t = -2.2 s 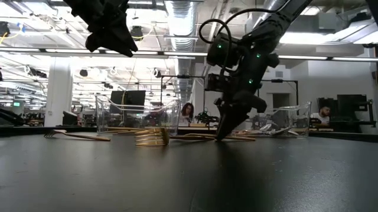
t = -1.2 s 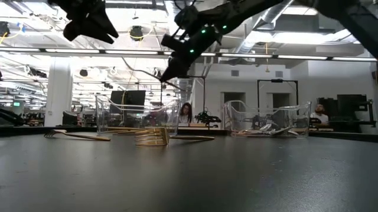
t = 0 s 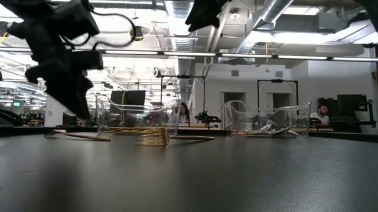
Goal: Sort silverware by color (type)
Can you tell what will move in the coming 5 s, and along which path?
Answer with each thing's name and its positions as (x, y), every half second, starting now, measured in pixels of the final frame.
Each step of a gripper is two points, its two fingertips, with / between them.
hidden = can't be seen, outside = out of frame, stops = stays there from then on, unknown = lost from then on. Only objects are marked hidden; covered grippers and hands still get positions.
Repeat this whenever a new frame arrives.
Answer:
gold fork: (76, 136) (76, 136) (75, 135) (131, 85) (164, 24) (170, 6) (179, 7) (184, 8) hidden hidden hidden
robot's left gripper: (88, 117)/(84, 117) (75, 141)/(70, 143) (76, 141)/(75, 141) (140, 84)/(140, 84) (179, 9)/(179, 9) outside outside outside outside (183, 23)/(183, 21) (178, 40)/(178, 38)
robot's right gripper: (185, 25)/(188, 32) (197, 15)/(199, 23) (209, 4)/(211, 12) (219, 1)/(224, 12) outside/(203, 4) outside outside outside outside outside outside

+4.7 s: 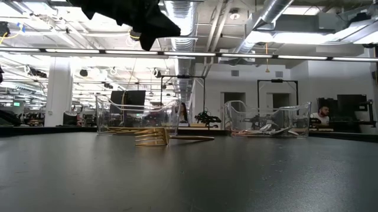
gold fork: hidden hidden hidden hidden (190, 12) (152, 57) (145, 80) (139, 104) (132, 128) stops
robot's left gripper: (179, 33)/(179, 31) (178, 39)/(178, 38) (164, 59)/(165, 58) (166, 50)/(167, 48) (146, 10)/(148, 8) (125, 4)/(127, 2) (118, 16)/(119, 15) (125, 25)/(127, 25) (158, 49)/(160, 48) (175, 107)/(184, 103) (173, 137)/(184, 136)
robot's right gripper: outside outside outside outside (191, 9)/(191, 9) (160, 46)/(160, 47) (146, 62)/(149, 68) (154, 45)/(161, 55) (208, 13)/(213, 20) (242, 5)/(247, 11) (253, 12)/(257, 18)

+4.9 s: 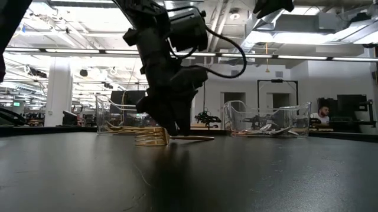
gold fork: (137, 130) (137, 130) (137, 130) (137, 130) (137, 130) (132, 130) (127, 130) stops
gold fork: (132, 128) (132, 128) (132, 128) (132, 128) (131, 128) (127, 128) (122, 128) stops
gold fork: (171, 137) (160, 133) (150, 118) (140, 103) (129, 106) (125, 117) (121, 124) (118, 128) stops
clear plastic bin with gold cutlery: (138, 116) (138, 116) (138, 116) (138, 116) (137, 116) (131, 116) (126, 116) (122, 117) stops
robot's left gripper: (175, 136)/(186, 133) (170, 150)/(173, 150) (157, 115)/(157, 115) (141, 80)/(141, 80) (132, 103)/(132, 103) (132, 111)/(131, 112) (121, 115)/(120, 116) (137, 93)/(137, 93) (169, 21)/(169, 21) outside (139, 9)/(139, 9)
robot's right gripper: (252, 12)/(256, 17) (257, 16)/(261, 21) (261, 10)/(266, 18) outside/(264, 2) outside outside outside outside outside outside outside

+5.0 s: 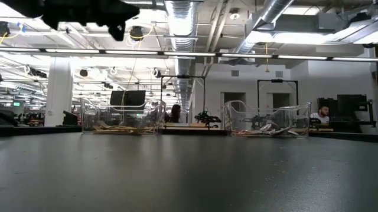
robot's left gripper: (139, 9)/(139, 9) (119, 5)/(119, 5) (121, 33)/(121, 33) (107, 22)/(107, 22) (96, 36)/(96, 36) (94, 39)/(94, 39) (91, 45)/(91, 45) stops
robot's right gripper: outside outside (296, 13)/(295, 14) (300, 21)/(299, 22) (314, 21)/(313, 21) (320, 18)/(319, 19) (316, 25)/(315, 26) (313, 38)/(311, 39) (313, 46)/(310, 48) stops

